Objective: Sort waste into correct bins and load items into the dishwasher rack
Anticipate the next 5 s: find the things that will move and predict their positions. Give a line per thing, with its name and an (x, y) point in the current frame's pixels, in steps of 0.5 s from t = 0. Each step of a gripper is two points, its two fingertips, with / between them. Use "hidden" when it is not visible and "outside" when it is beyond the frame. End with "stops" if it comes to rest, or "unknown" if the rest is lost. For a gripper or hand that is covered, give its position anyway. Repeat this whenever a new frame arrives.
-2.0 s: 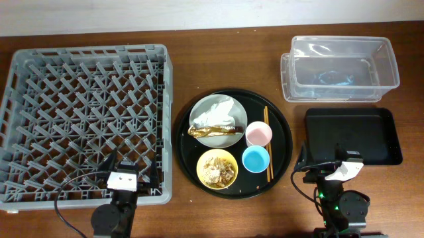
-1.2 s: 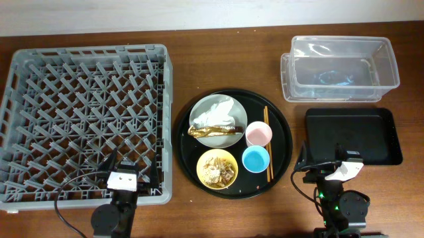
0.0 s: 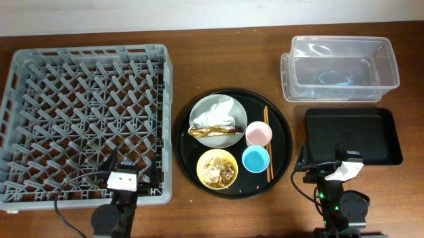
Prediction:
robot's left gripper: (117, 150)/(153, 153) (164, 159)/(191, 193) (152, 144)/(183, 172) (152, 143)/(184, 171) (160, 129)/(188, 151) (181, 130)/(212, 148) (204, 122)/(233, 141) (215, 129)/(242, 143) (227, 137)/(251, 150) (228, 122)/(250, 133) (236, 117)/(263, 130)

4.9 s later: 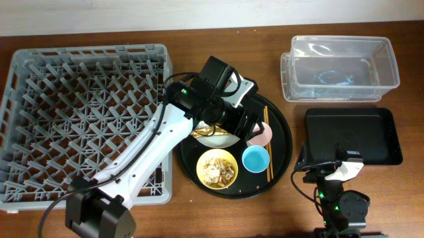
pink cup: (258, 134) (258, 134) (258, 134) (258, 134) hidden hidden hidden hidden hidden (168, 87) (122, 92)
robot's left gripper: (236, 118)/(262, 131) (239, 108)/(264, 121) (254, 126)/(268, 135) (255, 125)/(267, 134) (265, 134)/(277, 143) (266, 135)/(278, 145) (266, 136)/(275, 143) (272, 138)/(272, 138) (271, 115)/(271, 115) (148, 69)/(148, 69) (95, 82)/(95, 82)

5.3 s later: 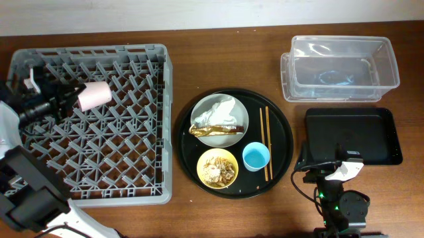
pink cup: (95, 95) (104, 97) (108, 97) (103, 104) (98, 110) (93, 117) (91, 119) (90, 121) stops
grey dishwasher rack: (85, 126) (85, 126) (85, 126) (84, 129) (83, 132) (81, 136) stops
robot's left gripper: (85, 86)/(85, 86) (95, 90)/(95, 90) (100, 91)/(100, 91) (100, 93)/(100, 93) (90, 107)/(91, 101) (77, 132)/(80, 119) (74, 102)/(79, 97) (92, 101)/(92, 101) (78, 105)/(78, 105) (70, 108)/(70, 108) (84, 112)/(84, 112)

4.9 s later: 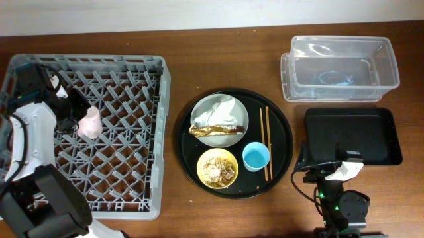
robot's left gripper: (85, 111)/(85, 111) (59, 124)/(59, 124) (111, 111)/(124, 100) (146, 121)/(164, 120) (155, 118)/(166, 118) (160, 111)/(162, 111) (159, 100)/(161, 99) (154, 110)/(168, 109) (152, 97)/(170, 96) (210, 126)/(227, 128) (257, 157)/(271, 166)

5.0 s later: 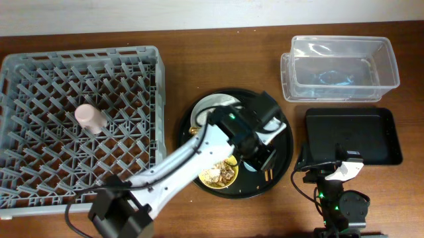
pink cup: (91, 118) (91, 118) (91, 118) (91, 118) (91, 118) (91, 118) (91, 118) (91, 118) (101, 112) (103, 111) hidden
blue cup: (256, 157) (256, 157) (256, 157) (255, 158) (228, 124) (172, 72) (55, 60) (71, 80) (85, 75) (77, 69) (101, 66)
grey dishwasher rack: (79, 130) (79, 130) (79, 130) (79, 130) (79, 130) (79, 130) (79, 130) (79, 130) (89, 124) (92, 122) (93, 122)
robot's left gripper: (257, 157)/(271, 166) (259, 162)/(270, 171) (259, 164)/(268, 171) (263, 164)/(263, 164) (274, 149)/(274, 149) (176, 59)/(176, 59) (53, 47)/(53, 47) (63, 68)/(63, 68) (77, 63)/(77, 63) (67, 60)/(67, 60) (50, 66)/(50, 66)

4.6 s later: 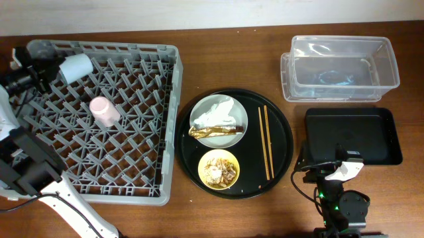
pink cup: (104, 111) hidden hidden hidden hidden (99, 110) (95, 110) stops
blue cup: (76, 68) (107, 65) (139, 63) (166, 63) (177, 72) (180, 77) (173, 68) (129, 64) (65, 96) (77, 122) (84, 126)
grey dishwasher rack: (93, 122) (93, 122) (93, 122) (92, 122) (91, 122) (87, 121) (83, 120) stops
robot's left gripper: (64, 58)/(64, 58) (46, 70)/(46, 70) (65, 49)/(65, 49) (186, 57)/(186, 57) (203, 78)/(203, 78) (189, 74)/(189, 74) (187, 75)/(187, 75) (143, 38)/(143, 38) (53, 87)/(53, 87) (62, 114)/(62, 114) (71, 119)/(71, 118)

